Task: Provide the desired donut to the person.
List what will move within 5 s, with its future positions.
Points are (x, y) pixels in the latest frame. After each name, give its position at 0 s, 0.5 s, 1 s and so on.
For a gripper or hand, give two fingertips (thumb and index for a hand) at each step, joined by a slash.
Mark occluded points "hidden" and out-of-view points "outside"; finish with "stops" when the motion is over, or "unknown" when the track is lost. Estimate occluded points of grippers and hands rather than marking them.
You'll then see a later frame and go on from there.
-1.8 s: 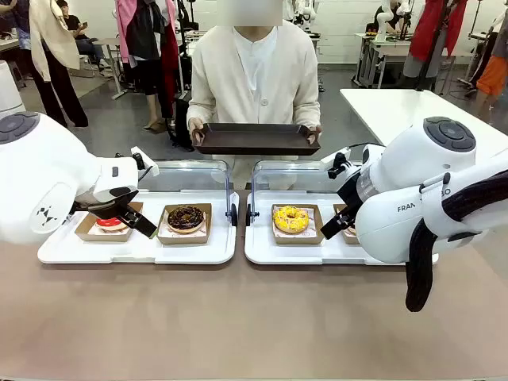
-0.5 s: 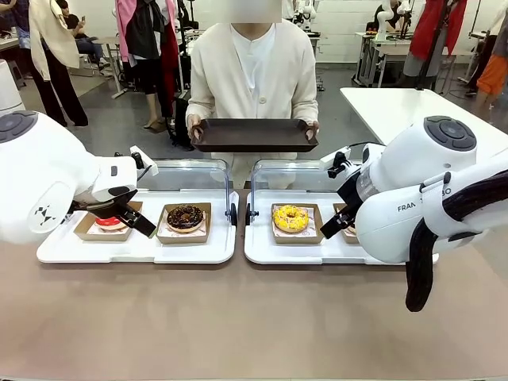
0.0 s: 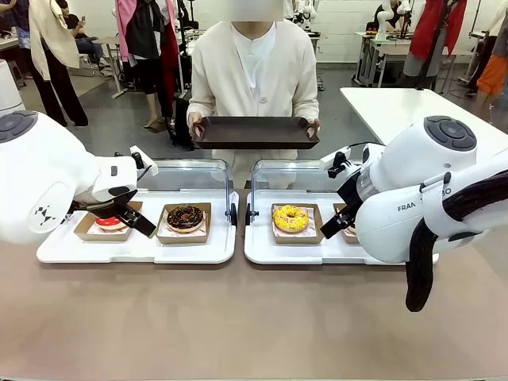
black serving tray: (256, 133) (257, 132) (257, 131) (258, 130) (258, 129) (258, 129) (257, 128) (257, 127) (258, 125) (261, 120) (262, 117)
hand on the left: (200, 121)/(198, 134) (201, 121)/(198, 133) (202, 120)/(198, 133) (202, 120)/(199, 132) (202, 119)/(200, 132) (202, 118)/(200, 131) (202, 117)/(200, 130) (202, 115)/(200, 128) (203, 114)/(201, 127) (187, 95)/(181, 113) (146, 107)/(136, 127)
hand on the right: (312, 123)/(310, 135) (313, 121)/(312, 133) (314, 121)/(312, 133) (314, 121)/(313, 133) (315, 119)/(314, 131) (316, 118)/(314, 130) (317, 116)/(314, 130) (315, 115)/(313, 128) (315, 114)/(314, 127) (316, 112)/(316, 124) (315, 110)/(316, 121)
robot's left gripper: (152, 235)/(126, 217) (159, 199)/(132, 175) (107, 174)/(76, 140) (113, 177)/(84, 145) (74, 164)/(82, 146) outside/(15, 122) outside outside stops
robot's right gripper: (352, 216)/(326, 234) (360, 186)/(332, 205) (418, 149)/(386, 174) (413, 154)/(382, 177) (449, 144)/(456, 146) (505, 142)/outside outside outside outside stops

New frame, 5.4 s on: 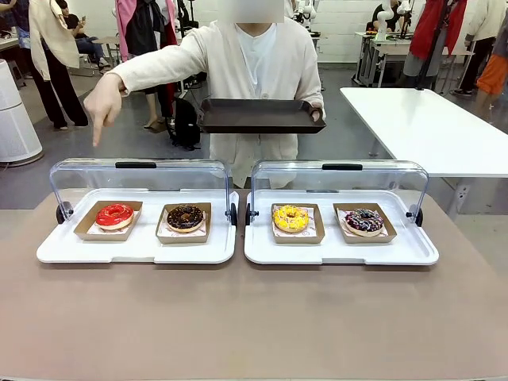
black serving tray: (263, 116) (255, 117) (251, 120) (249, 122) (251, 122) (254, 122) stops
hand on the left: (109, 123)/(95, 145) (104, 125)/(92, 152) (101, 128)/(91, 155) (102, 129)/(92, 156) (108, 127)/(98, 154) (110, 125)/(100, 152) (111, 125)/(102, 152) (113, 125)/(103, 151) stops
hand on the right: (314, 108)/(315, 120) (308, 109)/(309, 120) (304, 109)/(305, 122) (302, 109)/(304, 123) (307, 109)/(307, 123) (311, 110)/(311, 125) stops
robot's left gripper: outside outside outside (10, 223)/(31, 186) (40, 252)/(61, 219) (51, 251)/(71, 219) (52, 250)/(71, 218) (52, 250)/(72, 218) (62, 245)/(80, 216) (72, 246)/(89, 220) (67, 249)/(83, 223)

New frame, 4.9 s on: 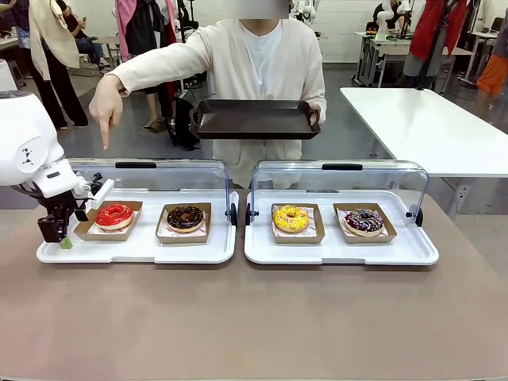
red glazed donut in cardboard box: (110, 221) (110, 221) (110, 221) (110, 221) (109, 222) (102, 228) (88, 219) (82, 179) (93, 143) (108, 130) (119, 120)
black serving tray: (255, 119) (255, 119) (255, 119) (255, 119) (254, 119) (254, 119) (253, 119) (251, 121) (249, 125) (245, 133) (241, 140)
hand on the left: (114, 124)/(106, 148) (113, 123)/(104, 148) (114, 123)/(105, 148) (114, 123)/(104, 147) (113, 122)/(104, 147) (113, 121)/(104, 145) (121, 115)/(111, 133) (156, 109)/(149, 119) (189, 112)/(185, 126) (180, 118)/(176, 133) (172, 124)/(168, 140)
hand on the right: (313, 108)/(313, 123) (313, 108)/(313, 123) (313, 107)/(313, 122) (313, 107)/(313, 122) (312, 107)/(312, 122) (312, 108)/(312, 123) (312, 108)/(311, 123) (312, 110)/(311, 125) (313, 114)/(311, 129) (317, 120)/(315, 136) (320, 125)/(317, 144)
robot's left gripper: (67, 248)/(83, 223) (72, 250)/(87, 224) (80, 244)/(83, 239) (85, 240)/(86, 239) (84, 240)/(85, 240) (77, 241)/(77, 241) (47, 234)/(47, 234) (36, 195)/(36, 195) (57, 150)/(57, 150) (88, 128)/(88, 127) (88, 126)/(88, 125)

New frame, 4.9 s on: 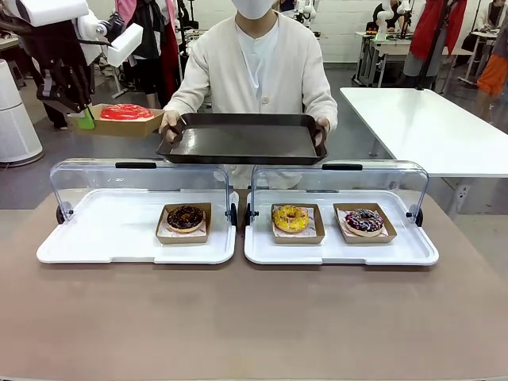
red glazed donut in cardboard box: (119, 120) (118, 120) (118, 120) (123, 118) (141, 115) (167, 118) (193, 121) (190, 129) (188, 138) stops
black serving tray: (242, 139) (239, 146) (236, 148) (235, 147) stops
hand on the left: (173, 123)/(169, 139) (168, 128)/(164, 144) (165, 129)/(161, 145) (164, 127)/(160, 144) (164, 127)/(160, 143) (164, 126)/(160, 143) (165, 125)/(161, 142) (164, 125)/(160, 141) (164, 125)/(158, 141) stops
hand on the right: (321, 124)/(317, 142) (318, 129)/(316, 150) (317, 131)/(314, 152) (316, 129)/(313, 150) (315, 128)/(313, 149) stops
robot's left gripper: (89, 126)/(89, 126) (87, 126)/(87, 125) (87, 126)/(87, 126) (87, 126)/(87, 126) (127, 107)/(127, 107) (165, 112)/(165, 112) (173, 120)/(173, 120) (170, 129)/(172, 126) (168, 132)/(172, 126) (164, 131)/(175, 118) (159, 127)/(172, 112)

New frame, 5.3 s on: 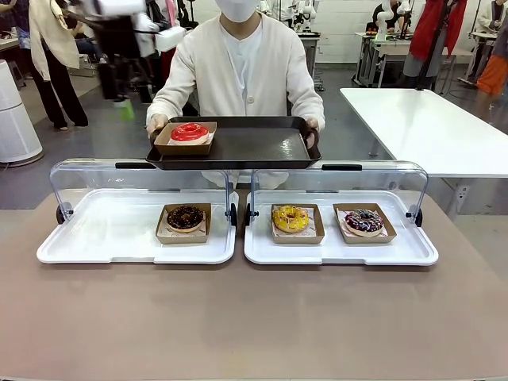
red glazed donut in cardboard box: (186, 138) (188, 133) (192, 127) (208, 118) (214, 125) (216, 125) (215, 126) (214, 127) (214, 127) (212, 125) (211, 122)
black serving tray: (233, 143) (235, 138) (238, 131) (249, 123) (253, 129) (255, 129) (254, 130) (253, 130) (252, 131) (249, 129) (248, 126)
hand on the left: (163, 123)/(156, 137) (164, 119)/(157, 133) (168, 114)/(162, 127) (186, 110)/(181, 121) (193, 115)/(188, 127) (194, 115)/(190, 127) (195, 116)/(191, 128) (195, 117)/(190, 129) (195, 117)/(190, 129) (193, 116)/(188, 127) (192, 114)/(187, 126)
hand on the right: (310, 124)/(310, 145) (311, 121)/(310, 140) (311, 117)/(310, 133) (311, 112)/(310, 124) (310, 117)/(310, 129) (311, 117)/(311, 129) (310, 118)/(310, 130) (309, 119)/(310, 131) (309, 120)/(310, 132) (309, 117)/(310, 132) (326, 103)/(328, 117)
robot's left gripper: (126, 118)/(146, 103) (51, 137)/(78, 118) (46, 148)/(72, 127) (46, 148)/(71, 127) (46, 148)/(71, 127) (46, 148)/(71, 127) outside/(31, 123) outside/(9, 121) outside/(11, 133) outside/(5, 145) outside/(5, 147)

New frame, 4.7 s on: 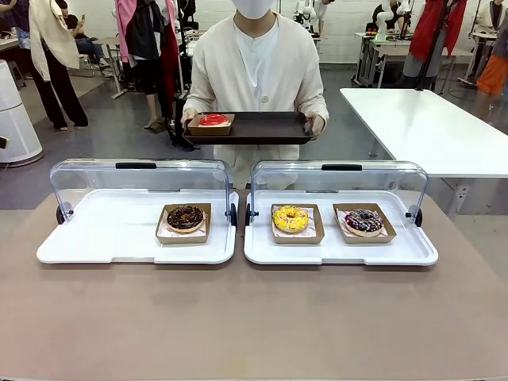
red glazed donut in cardboard box: (211, 124) (211, 121) (210, 121) (207, 120) (205, 121) (202, 122) (198, 122) (198, 122) (202, 121) (205, 120) (208, 120)
black serving tray: (248, 128) (248, 125) (247, 124) (244, 123) (241, 124) (238, 125) (235, 125) (236, 125) (239, 125) (242, 124) (245, 123)
hand on the left: (192, 115)/(187, 126) (192, 113)/(187, 125) (191, 113)/(186, 125) (188, 112)/(183, 124) (185, 113)/(180, 125) (183, 114)/(177, 126) (179, 115)/(174, 126) (179, 114)/(174, 126) (183, 113)/(177, 125) (186, 112)/(180, 124) (189, 112)/(184, 124)
hand on the right: (309, 116)/(310, 132) (337, 94)/(341, 106) (371, 130)/(384, 148) (372, 130)/(383, 153) (370, 131)/(381, 154) (368, 131)/(380, 153) (365, 130)/(377, 153) (363, 127)/(376, 153) (365, 126)/(376, 151) stops
robot's right gripper: outside outside outside outside outside outside (500, 138)/outside (430, 159)/(431, 174) (407, 190)/(413, 212) (408, 189)/(413, 210) (402, 199)/(413, 226)

